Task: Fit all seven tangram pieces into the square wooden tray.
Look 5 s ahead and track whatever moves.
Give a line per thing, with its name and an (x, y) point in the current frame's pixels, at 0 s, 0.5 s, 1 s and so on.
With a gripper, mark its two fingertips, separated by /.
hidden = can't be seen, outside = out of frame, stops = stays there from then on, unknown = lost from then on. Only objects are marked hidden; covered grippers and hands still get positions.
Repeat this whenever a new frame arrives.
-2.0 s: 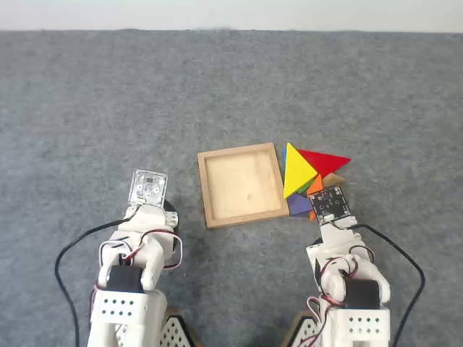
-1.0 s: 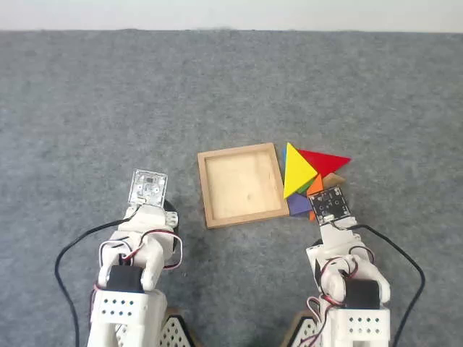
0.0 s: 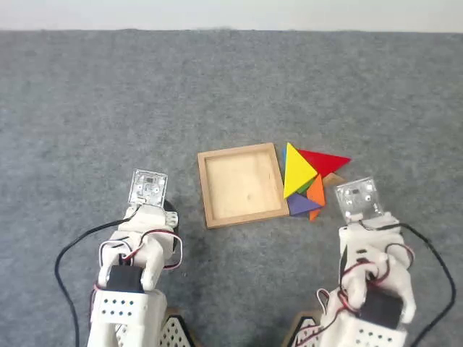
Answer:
square wooden tray: (243, 185) (243, 185) (243, 185) (243, 185) (243, 185) (243, 185) (243, 185) (237, 186) (226, 191) (214, 198) (202, 205)
large yellow triangle: (297, 171) (297, 171) (297, 171) (295, 173) (292, 175) (292, 175) (296, 174) (277, 177) (255, 184) (236, 193) (217, 202)
large red triangle: (320, 162) (320, 162) (320, 162) hidden hidden hidden (319, 162) hidden hidden hidden (312, 158)
green square: (301, 182) (301, 182) (301, 182) (301, 182) (301, 182) (301, 182) (301, 182) (296, 182) (289, 182) (282, 182) (275, 182)
right gripper: (349, 244)/(357, 241) (337, 177)/(345, 175) (322, 167)/(331, 165) (314, 171)/(324, 168) (309, 174)/(319, 171) (307, 175)/(318, 172) (319, 173)/(329, 171) (301, 174)/(311, 171) (278, 178)/(287, 174) (257, 183)/(266, 178) (236, 189)/(245, 183)

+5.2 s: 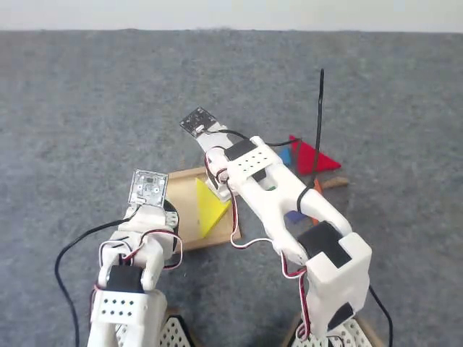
square wooden tray: (197, 208) (197, 207) (218, 197) (235, 189) (239, 187) stops
large yellow triangle: (209, 206) (206, 209) (226, 199) (244, 192) (248, 192) (248, 191) (244, 190) (228, 188) (217, 189) stops
green square: (272, 182) hidden (281, 186) hidden hidden hidden hidden hidden (290, 184) stops
right gripper: (228, 191)/(237, 185) (224, 189)/(233, 184) (249, 179)/(258, 175) (263, 173)/(272, 169) (259, 176)/(268, 171) (256, 185)/(264, 179) (250, 191)/(258, 185) (232, 190)/(240, 184) (222, 186)/(230, 179) (272, 173)/(280, 166) (311, 173)/(321, 164)

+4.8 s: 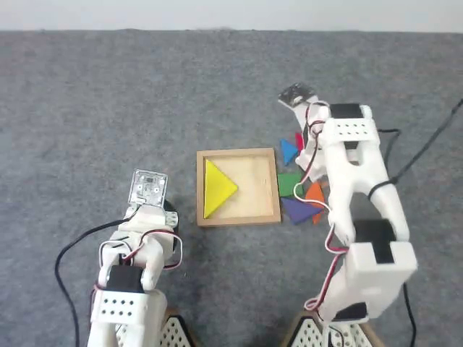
right gripper: (315, 171)/(323, 163) (305, 176)/(318, 165) (304, 176)/(322, 159) (304, 173)/(322, 156) (305, 170)/(322, 153) (305, 163)/(323, 147) (303, 166)/(320, 150) (307, 160)/(323, 146) (308, 154)/(327, 144) (295, 154)/(316, 146) (299, 153)/(319, 146)

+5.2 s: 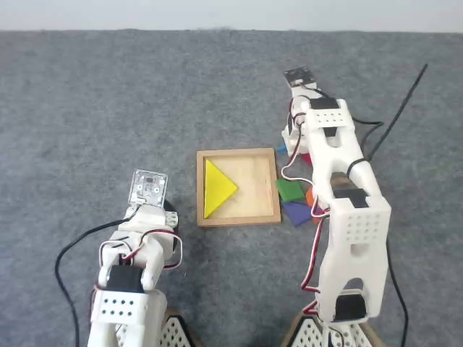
large red triangle: (319, 155) (320, 154) (320, 153) (320, 151) (318, 151) (305, 152) (266, 154) hidden hidden hidden hidden
small blue triangle: (289, 147) (288, 141) (287, 138) (287, 136) (287, 135) (287, 135) hidden hidden hidden (280, 131) (280, 131)
right gripper: (302, 153)/(323, 146) (306, 150)/(326, 147) (306, 148)/(326, 147) (306, 145)/(325, 146) (306, 143)/(324, 147) (294, 145)/(311, 146) (258, 156)/(272, 148) (240, 164)/(249, 151) (239, 167)/(244, 152) (239, 169)/(239, 153) (258, 172)/(261, 157)

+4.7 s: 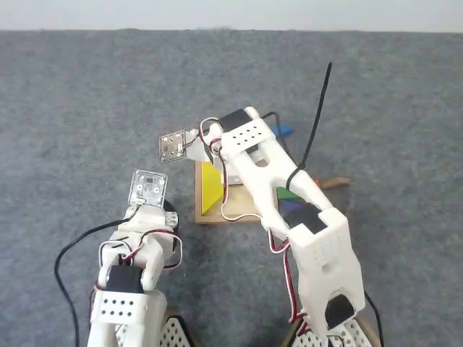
orange parallelogram: (316, 200) (316, 200) (316, 200) (316, 201) (318, 200) (323, 196) (326, 193) stops
right gripper: (239, 171)/(237, 154) (272, 173)/(277, 159) (305, 175)/(317, 163) (309, 187)/(324, 177) (314, 191)/(330, 187) (319, 186)/(335, 189) (319, 184)/(336, 190) (312, 188)/(331, 191) (313, 190)/(331, 190) (316, 192)/(334, 190) (317, 192)/(332, 189)

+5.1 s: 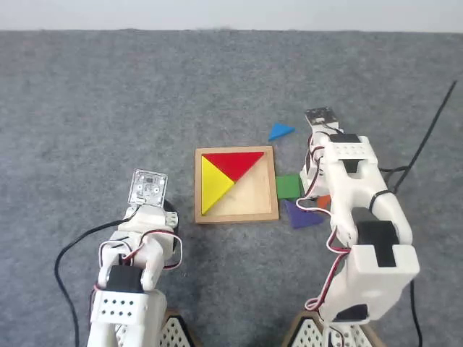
orange parallelogram: (325, 190) (318, 191) hidden (263, 177) stops
right gripper: (318, 192)/(332, 189) (312, 192)/(326, 188) (269, 190)/(283, 185) (257, 177)/(270, 173) (265, 176)/(279, 172) (289, 175)/(305, 173) (314, 174)/(331, 174) (323, 174)/(340, 176) (328, 173)/(344, 179) (333, 172)/(349, 181) (335, 173)/(350, 183)

